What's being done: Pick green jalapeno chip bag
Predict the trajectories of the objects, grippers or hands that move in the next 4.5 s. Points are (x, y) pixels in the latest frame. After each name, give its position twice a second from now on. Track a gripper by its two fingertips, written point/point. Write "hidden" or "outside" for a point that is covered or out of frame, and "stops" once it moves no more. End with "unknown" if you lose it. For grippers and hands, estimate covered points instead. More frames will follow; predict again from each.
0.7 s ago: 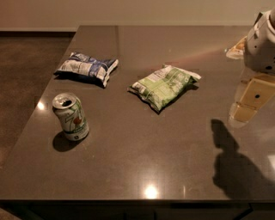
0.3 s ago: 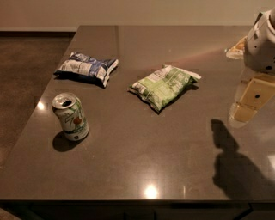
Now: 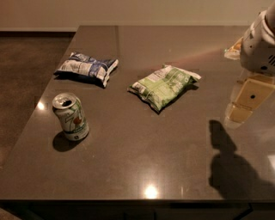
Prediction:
robot gripper: (231, 125)/(226, 55) (204, 121)/(211, 57) (185, 113)/(192, 55) (174, 106)/(175, 53) (172, 101)/(165, 53) (170, 105)/(156, 61) (168, 107)/(150, 67) (166, 107)/(149, 75) (161, 100)/(150, 79) (155, 91)/(151, 81)

